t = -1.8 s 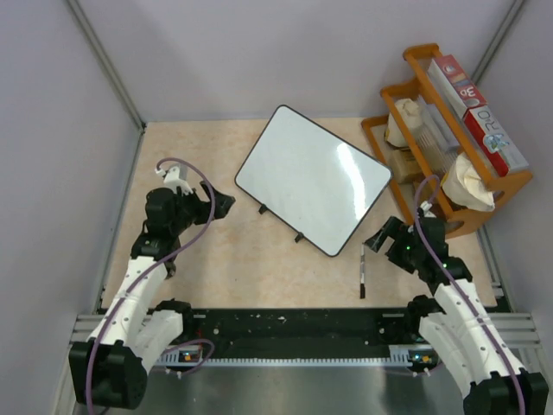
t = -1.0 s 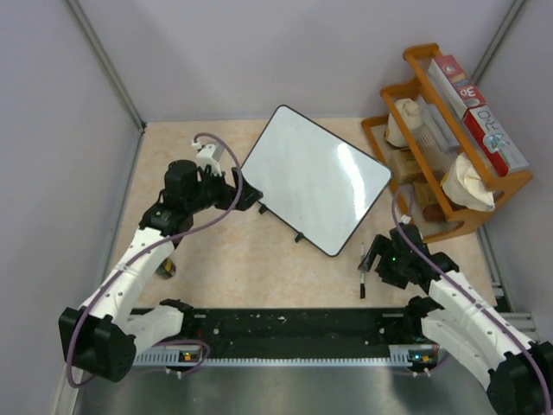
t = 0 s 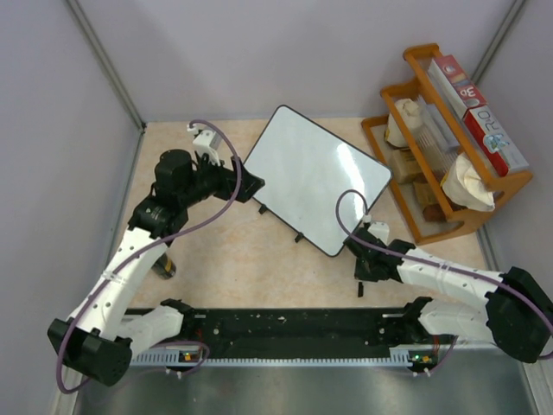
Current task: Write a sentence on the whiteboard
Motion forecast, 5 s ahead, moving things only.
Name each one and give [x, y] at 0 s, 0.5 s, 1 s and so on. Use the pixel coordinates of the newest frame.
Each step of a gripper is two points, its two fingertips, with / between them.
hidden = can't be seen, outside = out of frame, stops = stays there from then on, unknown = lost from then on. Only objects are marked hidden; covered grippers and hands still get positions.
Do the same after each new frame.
white marker with black cap: [361, 270] [351, 271] [340, 273] [318, 261] [297, 249] [286, 243] [287, 246] [291, 245] [299, 223] [305, 210] [310, 206]
robot's left gripper: [238, 174]/[262, 180] [227, 169]/[254, 179] [231, 177]/[254, 199] [262, 206]/[272, 242] [284, 214]/[284, 244] [281, 229]/[280, 234] [281, 237]/[281, 240] [285, 241]/[285, 244] [297, 228]/[298, 231] [314, 209]/[314, 212] [316, 210]/[316, 213]
robot's right gripper: [361, 275]/[361, 275] [361, 284]/[361, 284] [344, 280]/[345, 280] [304, 258]/[304, 258] [287, 241]/[287, 241] [288, 240]/[288, 240] [284, 234]/[291, 232] [302, 195]/[317, 188] [323, 219]/[334, 202] [311, 217]/[312, 202] [310, 205]/[310, 198]

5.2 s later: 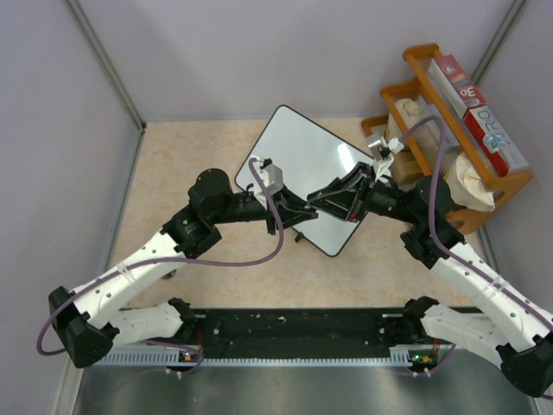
white marker with black cap: [313, 204] [315, 202] [312, 203] [314, 206] [316, 206] [316, 206] [316, 207] [316, 206] [316, 204] [328, 205] [340, 207]
robot's left gripper: [318, 210]/[318, 213] [307, 211]/[309, 223] [307, 215]/[307, 216] [307, 220]/[307, 221] [307, 220]/[308, 221] [308, 220]/[308, 221] [308, 221]/[308, 222] [308, 221]/[308, 222] [301, 206]/[308, 239] [265, 194]/[289, 206] [252, 211]/[273, 218]
robot's right gripper: [307, 200]/[307, 198] [310, 198]/[310, 197] [310, 215]/[314, 191] [308, 216]/[308, 201] [305, 215]/[305, 209] [305, 212]/[306, 205] [305, 212]/[306, 203] [305, 208]/[306, 206] [308, 203]/[308, 203] [324, 203]/[325, 203] [336, 204]/[336, 204]

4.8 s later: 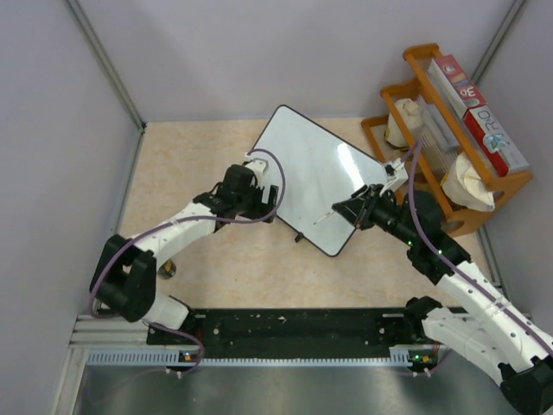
black-framed whiteboard: [312, 180] [312, 180] [313, 179] [312, 177] [305, 181] [299, 189] [296, 195] stops
white marker with black cap: [340, 207] [342, 207] [342, 210] [343, 211] [344, 213] [344, 216] [344, 217] [342, 216] [343, 220] [347, 227] [348, 222]
robot's left gripper: [250, 206]/[275, 213] [256, 213]/[271, 218] [257, 210]/[266, 213] [262, 212]/[265, 213] [265, 229]/[268, 230] [274, 247]/[277, 247] [277, 259]/[280, 259] [269, 269]/[289, 272] [271, 252]/[294, 259] [269, 247]/[290, 254] [259, 219]/[280, 220]
robot's right gripper: [335, 204]/[336, 204] [338, 204]/[338, 204] [338, 206]/[339, 206] [339, 207]/[340, 206] [340, 209]/[341, 209] [341, 213]/[341, 213] [342, 214]/[342, 214] [342, 215]/[342, 214] [331, 211]/[331, 211] [348, 227]/[349, 226] [341, 226]/[342, 226]

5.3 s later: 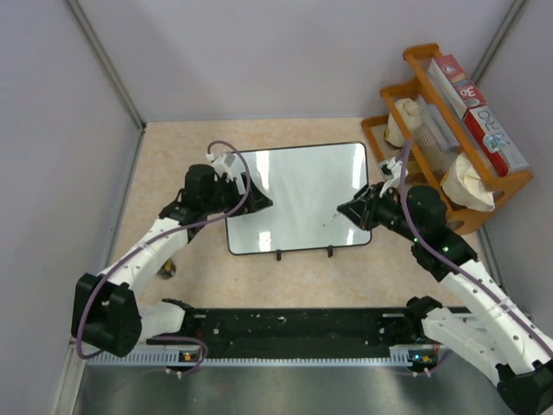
white marker with black cap: [345, 208] [338, 206] [335, 204] [335, 206] [335, 207] stops
robot's left gripper: [252, 206]/[271, 202] [216, 193]/[235, 189] [210, 201]/[225, 194] [208, 199]/[225, 195] [215, 191]/[229, 188] [213, 185]/[227, 183] [212, 188]/[227, 187] stops
robot's right gripper: [340, 206]/[341, 205] [331, 203]/[331, 202] [328, 200]/[329, 200] [330, 204]/[331, 204] [329, 204]/[330, 203] [331, 204]/[332, 204] [331, 205]/[332, 205] stops

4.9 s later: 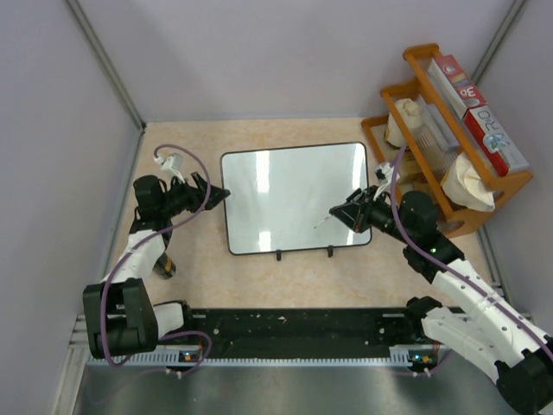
robot's left gripper: [214, 193]/[228, 191] [214, 193]/[228, 191] [214, 193]/[228, 191] [213, 193]/[228, 191] [216, 194]/[230, 190] [226, 174]/[233, 172] [235, 176]/[235, 176] [235, 186]/[235, 186] [235, 193]/[237, 193] [245, 201]/[247, 201] [242, 207]/[247, 208]

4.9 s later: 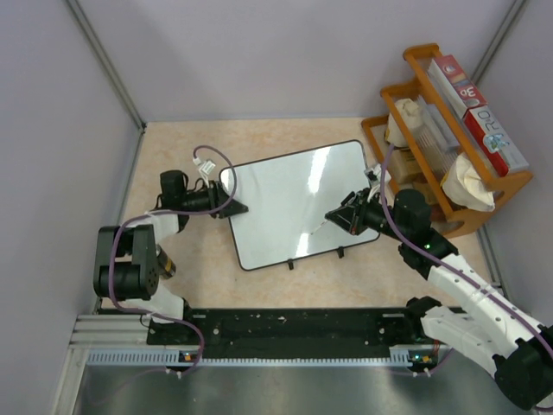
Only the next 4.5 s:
white marker with black cap: [334, 215] [333, 214] [333, 214] [330, 213] [329, 211] [327, 208] [328, 205] [323, 198] [297, 183] [272, 169]
robot's left gripper: [243, 206]/[247, 207] [246, 213]/[246, 213] [246, 215]/[247, 215] [245, 216]/[245, 216] [233, 201]/[243, 204] [225, 176]/[234, 179] [231, 184]/[231, 184] [232, 186]/[232, 186] stops
robot's right gripper: [327, 213]/[328, 213] [327, 213]/[328, 212] [327, 213]/[327, 212] [323, 211]/[323, 211] [322, 209]/[322, 209] [322, 206]/[322, 206] [321, 204]/[322, 203] [316, 198]/[317, 197] [286, 174]/[287, 174] [259, 162]/[259, 161]

